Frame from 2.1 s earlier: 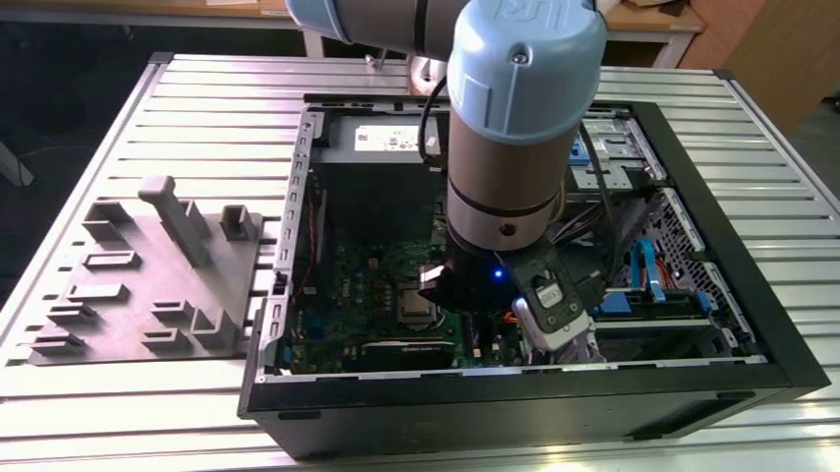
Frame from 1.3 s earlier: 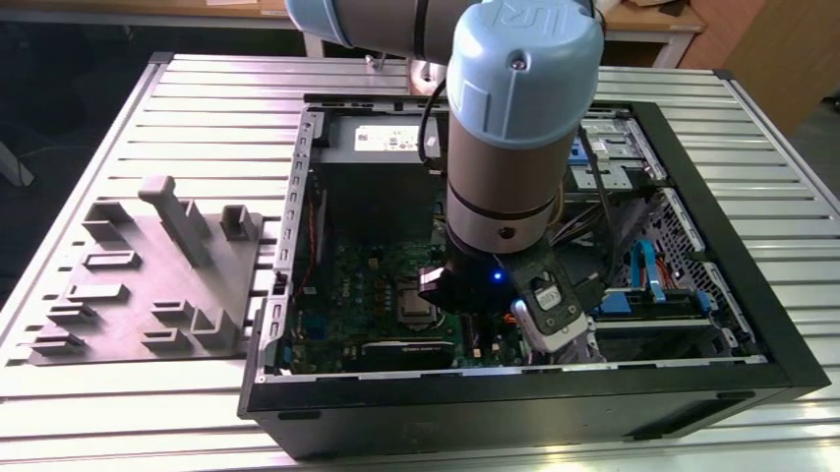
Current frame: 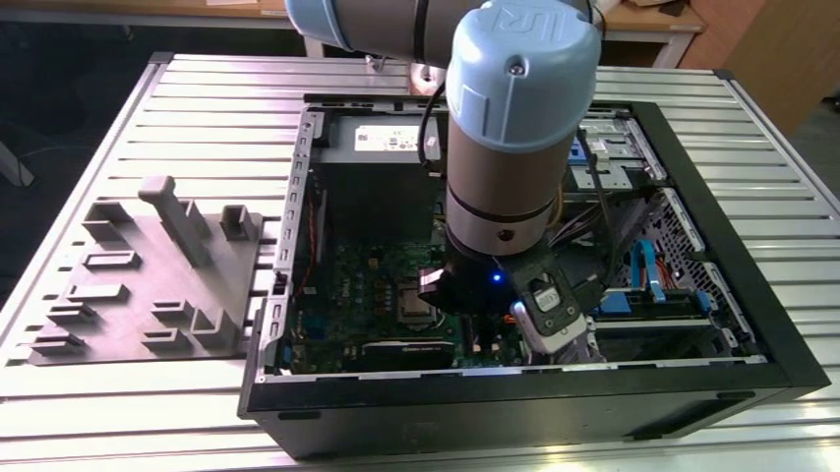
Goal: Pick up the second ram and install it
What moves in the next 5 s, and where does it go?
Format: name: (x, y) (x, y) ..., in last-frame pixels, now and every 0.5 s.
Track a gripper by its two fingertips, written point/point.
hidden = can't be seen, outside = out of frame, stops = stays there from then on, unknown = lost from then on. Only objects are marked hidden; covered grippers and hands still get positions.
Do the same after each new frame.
gripper: (482, 329)/(482, 329) (482, 329)/(482, 329) (483, 326)/(483, 326) (484, 323)/(484, 323) (484, 322)/(484, 322) (483, 314)/(482, 314) (481, 304)/(481, 304) (480, 300)/(480, 300) stops

